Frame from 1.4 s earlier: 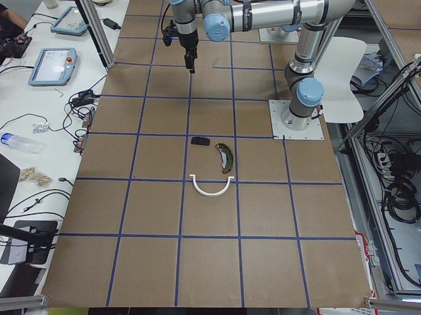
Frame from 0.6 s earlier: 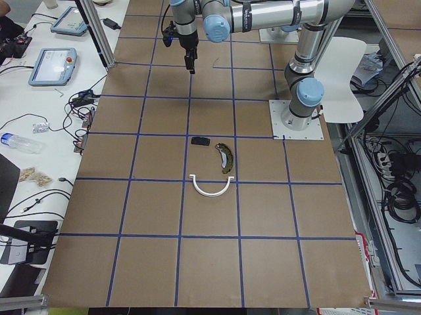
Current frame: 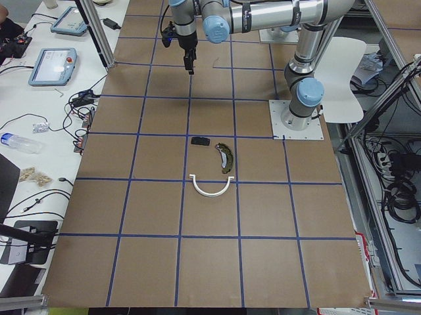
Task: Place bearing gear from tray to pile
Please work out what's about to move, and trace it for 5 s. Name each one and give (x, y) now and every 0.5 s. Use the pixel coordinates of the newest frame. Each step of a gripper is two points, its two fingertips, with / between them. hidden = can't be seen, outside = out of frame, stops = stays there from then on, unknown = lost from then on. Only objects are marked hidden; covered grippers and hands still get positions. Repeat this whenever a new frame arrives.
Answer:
robot's left gripper: (192, 75)/(194, 61) (192, 72)/(195, 58) (197, 67)/(199, 53) (198, 66)/(200, 52) (197, 69)/(199, 55) (195, 72)/(198, 58) (193, 74)/(195, 60) (192, 75)/(194, 61) stops

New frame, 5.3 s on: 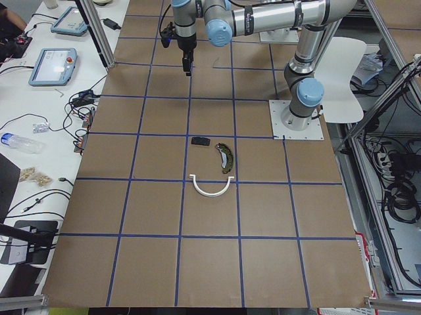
small black bearing gear: hidden hidden hidden (215, 71) (215, 75) (215, 77) (215, 77) (215, 77) (215, 77) (215, 77) (209, 78)
robot's left gripper: (189, 76)/(191, 62) (188, 74)/(190, 60) (189, 74)/(191, 60) (189, 76)/(192, 62) (192, 78)/(194, 65) (201, 74)/(202, 61) (208, 76)/(209, 64) (212, 77)/(213, 66) (214, 80)/(215, 69) (214, 82)/(215, 73) (214, 81)/(215, 75)
robot's right gripper: outside (194, 18)/(194, 16) (206, 50)/(206, 48) (215, 73)/(215, 70) (201, 57)/(200, 48) (195, 14)/(194, 5) outside outside outside outside outside

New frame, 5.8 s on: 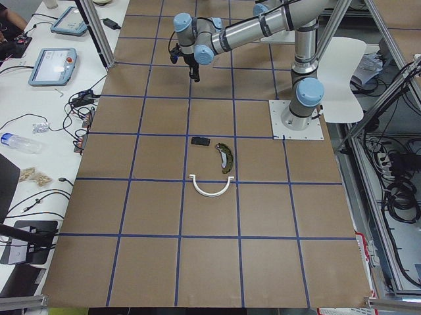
small black bearing gear: (197, 80) (192, 104) (191, 127) (195, 143) (197, 149) (199, 153) stops
small black bearing gear: hidden hidden hidden (192, 12) (203, 44) (209, 65) (211, 75) hidden hidden hidden (211, 76)
robot's left gripper: (197, 82)/(198, 79) (187, 102)/(188, 99) (193, 133)/(194, 129) (196, 146)/(197, 142) (198, 153)/(199, 148) (200, 155)/(200, 151) (199, 158)/(200, 147) (186, 146)/(189, 131) (177, 108)/(180, 95) (185, 80)/(188, 67) (197, 75)/(199, 64)
robot's right gripper: outside outside outside (189, 10)/(189, 8) (198, 45)/(199, 43) (212, 72)/(213, 69) (200, 62)/(202, 56) (190, 20)/(191, 11) outside outside outside

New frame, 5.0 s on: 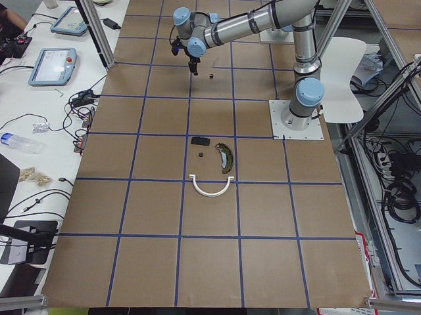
small black bearing gear: (211, 76) (211, 76) (211, 76) (211, 76) (210, 77) (199, 83) (194, 114) (191, 139) (193, 152) (195, 157) (197, 157)
robot's left gripper: (197, 75)/(199, 64) (204, 79)/(206, 68) (209, 81)/(211, 69) (211, 82)/(212, 72) (211, 79)/(211, 76) (200, 85)/(200, 82) (190, 111)/(191, 108) (192, 146)/(193, 142) (195, 158)/(195, 154) (196, 160)/(196, 155) (198, 159)/(199, 155)

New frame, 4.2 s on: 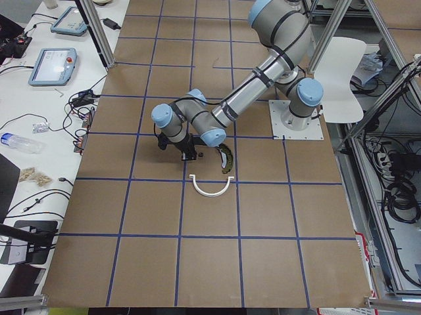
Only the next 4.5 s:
robot's left gripper: (195, 159)/(196, 155) (196, 160)/(197, 155) (199, 159)/(199, 155) (199, 159)/(200, 155) (199, 165)/(201, 153) (191, 163)/(193, 147) (180, 134)/(182, 118) (176, 89)/(180, 75) (186, 62)/(191, 49) (199, 60)/(204, 48)

